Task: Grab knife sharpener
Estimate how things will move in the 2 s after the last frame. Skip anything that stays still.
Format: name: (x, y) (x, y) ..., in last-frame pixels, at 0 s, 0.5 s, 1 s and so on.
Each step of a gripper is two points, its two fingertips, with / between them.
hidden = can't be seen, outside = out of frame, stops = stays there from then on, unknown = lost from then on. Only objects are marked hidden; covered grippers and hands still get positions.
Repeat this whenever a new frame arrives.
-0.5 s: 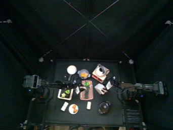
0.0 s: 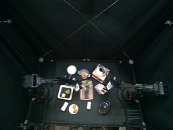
robot's left gripper: (82, 84)/(84, 88) (81, 81)/(84, 85) (82, 86)/(86, 89) stops

